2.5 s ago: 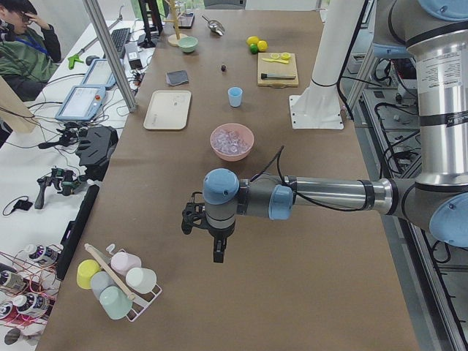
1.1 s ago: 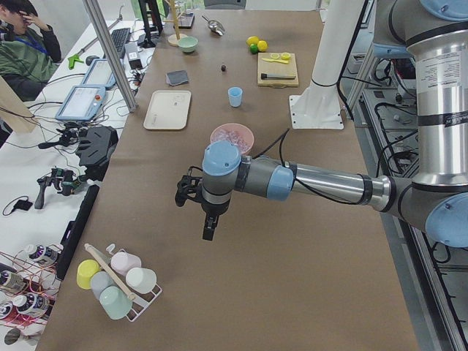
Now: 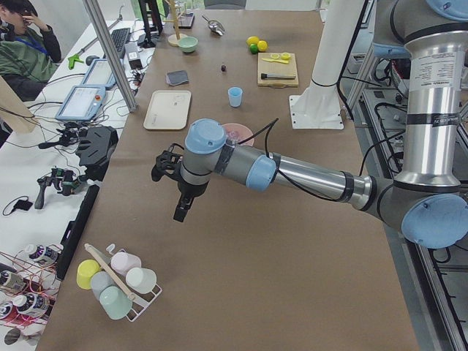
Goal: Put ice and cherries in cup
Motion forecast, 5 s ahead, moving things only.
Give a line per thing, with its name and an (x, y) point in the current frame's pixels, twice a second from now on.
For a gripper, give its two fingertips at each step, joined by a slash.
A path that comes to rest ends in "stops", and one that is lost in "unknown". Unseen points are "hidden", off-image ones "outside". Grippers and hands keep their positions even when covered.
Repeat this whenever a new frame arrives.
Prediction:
robot's left gripper: (180, 218)/(191, 195) (173, 210)/(187, 188) (173, 182)/(188, 164) (194, 151)/(205, 134) (210, 141)/(220, 128) (224, 144)/(235, 133) (229, 147)/(240, 138) (233, 152)/(244, 143) (236, 154)/(247, 145) stops

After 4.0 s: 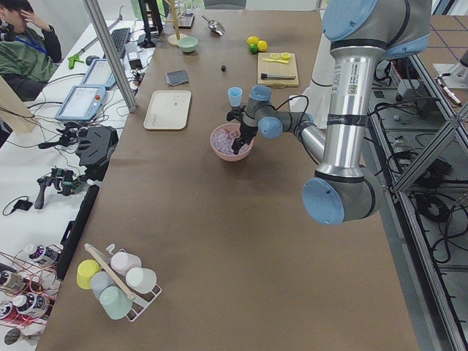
robot's left gripper: (236, 154)/(247, 145) (237, 155)/(249, 146) (238, 155)/(249, 146) (237, 155)/(248, 147) (239, 155)/(245, 150) (239, 154)/(244, 150) (238, 151)/(244, 146) (236, 146)/(242, 141) (232, 137)/(237, 132) (230, 121)/(235, 115) (234, 105)/(237, 98)

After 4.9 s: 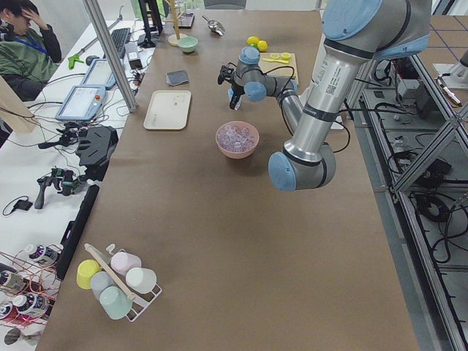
robot's left gripper: (233, 107)/(236, 100) (235, 98)/(237, 92) (231, 94)/(234, 88) (233, 90)/(236, 83) (232, 90)/(235, 84) (233, 89)/(236, 82) (234, 91)/(239, 78) (235, 92)/(240, 79) (236, 101)/(242, 88) (239, 125)/(246, 113) (241, 138)/(248, 129)

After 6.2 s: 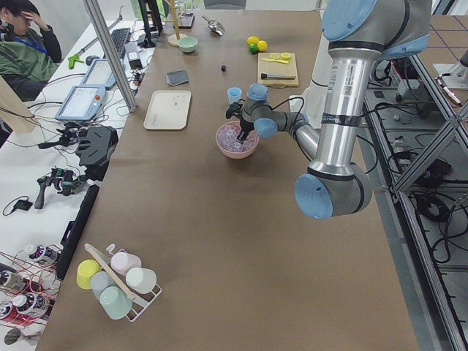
robot's left gripper: (241, 143)/(244, 140) (242, 140)/(244, 137) (238, 133)/(241, 130) (233, 113)/(234, 109) (232, 96)/(233, 92) (231, 90)/(232, 86) (232, 89)/(233, 85) (233, 91)/(234, 87) (235, 92)/(236, 89) (238, 94)/(240, 86) (243, 93)/(246, 78)

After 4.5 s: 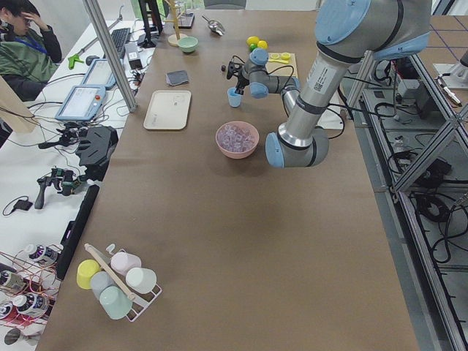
robot's left gripper: (239, 93)/(240, 86) (243, 93)/(246, 78) (239, 100)/(243, 88) (222, 129)/(229, 117) (196, 192)/(208, 173) (199, 245)/(211, 221) (216, 265)/(227, 238) stops
robot's right gripper: (230, 1)/outside (230, 1)/outside (230, 1)/outside (230, 1)/outside (230, 2)/outside (227, 7)/(227, 3) (223, 31)/(223, 25) (224, 54)/(224, 46) (227, 66)/(226, 57) (227, 69)/(227, 62) (227, 68)/(226, 64)

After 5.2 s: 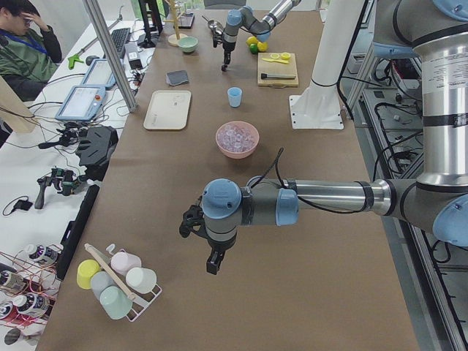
dark cherries: (223, 68) (223, 68) (223, 68) (223, 67) (222, 67) (219, 68) (218, 71) (224, 81) (229, 89) (233, 91) (235, 93)
robot's right gripper: (226, 69)/(226, 65) (225, 68)/(225, 64) (224, 67)/(224, 64) (224, 67)/(223, 64) (222, 64)/(222, 64) (218, 65)/(218, 65) (217, 69)/(217, 68) (226, 82)/(226, 82) (233, 86)/(233, 86) (238, 89)/(238, 89) (238, 90)/(238, 90)

